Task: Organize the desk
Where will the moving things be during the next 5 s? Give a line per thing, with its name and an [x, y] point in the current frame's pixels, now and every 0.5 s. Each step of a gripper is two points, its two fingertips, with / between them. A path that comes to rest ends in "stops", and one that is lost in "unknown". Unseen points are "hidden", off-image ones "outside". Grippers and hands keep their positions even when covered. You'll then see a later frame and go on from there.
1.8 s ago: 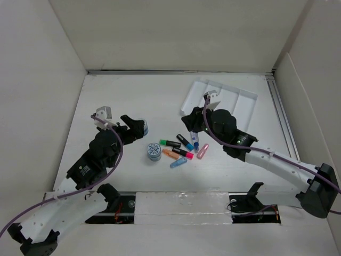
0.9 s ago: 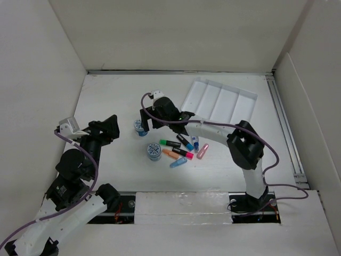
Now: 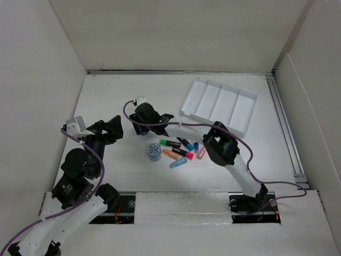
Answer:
blue jar with patterned lid: [142, 127] [167, 95] [197, 86] [199, 86] [198, 88] hidden [198, 88] [198, 88] [198, 88] hidden [198, 88]
blue jar with patterned lid: [154, 151] [154, 151] [154, 151] [154, 151] [154, 151] [154, 151] [154, 151] [154, 151] [173, 123] [192, 99] [193, 101]
robot's right gripper: [136, 127]/[147, 121] [161, 91]/[174, 88] [193, 80]/[205, 81] [194, 80]/[206, 81] [193, 80]/[208, 82] [161, 104]/[168, 102] [149, 157]/[164, 147] [146, 151]/[156, 144] [161, 116]/[173, 113] [191, 90]/[202, 92] [187, 93]/[202, 95]

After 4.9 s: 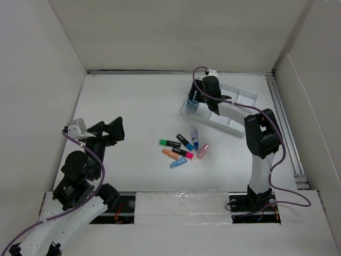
clear glue bottle with blue cap: [194, 138] [194, 138] [194, 138] [194, 137] [197, 131] [207, 107] hidden hidden [208, 107] stops
robot's left gripper: [105, 120]/[120, 116] [106, 120]/[121, 116] [111, 119]/[120, 117] stops
robot's right gripper: [190, 93]/[202, 95] [191, 97]/[191, 97] [187, 135]/[199, 134] [190, 136]/[197, 136] [192, 129]/[198, 129] [207, 102]/[212, 104] [205, 98]/[215, 101] [179, 140]/[188, 139] [184, 144]/[189, 143] [197, 122]/[202, 122] [219, 109]/[229, 114]

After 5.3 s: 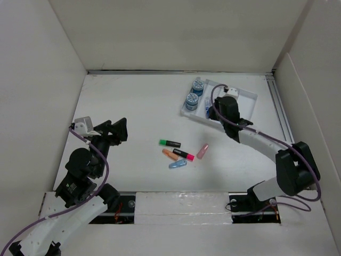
black highlighter with green cap: [170, 143] [170, 139] [170, 135] [169, 132] [170, 132] [173, 130] [211, 106] [213, 110] [215, 113] stops
robot's right gripper: [209, 108]/[209, 109] [171, 147]/[181, 141] [172, 142]/[180, 138] [172, 137]/[180, 134] [169, 132]/[178, 128] [173, 134]/[176, 132] [212, 108]/[215, 109] [221, 105]/[227, 108] [178, 147]/[187, 143] [183, 155]/[189, 152] [191, 130]/[196, 130]

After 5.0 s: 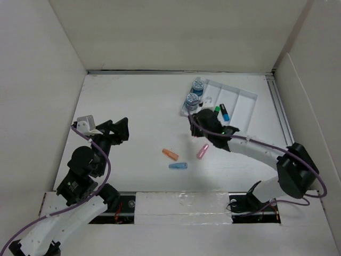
orange translucent correction tape: [170, 154] [170, 154] [170, 154] [172, 152] [175, 148] hidden [235, 121] stops
pink translucent correction tape: [202, 151] [202, 151] [202, 151] hidden hidden [202, 151] [202, 151] [201, 151] [198, 151] [199, 147] [233, 117]
robot's right gripper: [193, 126]/[198, 126] [218, 103]/[230, 109] [179, 135]/[184, 133] [170, 157]/[179, 152] [179, 141]/[183, 139] [233, 114]/[237, 117] [237, 113]/[238, 113] [201, 142]/[213, 145] [195, 145]/[201, 146] [195, 144]/[199, 145] [238, 109]/[241, 111]

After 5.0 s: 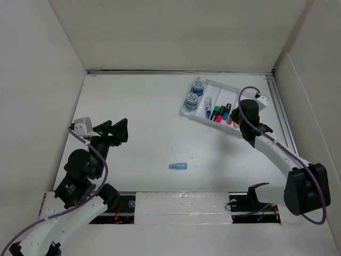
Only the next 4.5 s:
pink translucent correction tape: [232, 117] [242, 116] [242, 116] [242, 116] [242, 116] [242, 116] hidden [243, 116] stops
blue translucent correction tape: [178, 166] [178, 166] [178, 166] [176, 167] hidden hidden hidden [241, 116] stops
robot's left gripper: [112, 119]/[125, 118] [112, 119]/[125, 118] [112, 119]/[125, 118] [112, 119]/[125, 118] [112, 119]/[125, 118] [113, 119]/[126, 118] [121, 120]/[137, 119] stops
robot's right gripper: [234, 110]/[237, 113] [241, 103]/[248, 109] [182, 160]/[193, 154] [174, 171]/[186, 162] [177, 163]/[180, 161] [188, 143]/[193, 142] [235, 110]/[239, 113] [242, 103]/[253, 115] [196, 120]/[196, 120] [172, 153]/[173, 151]

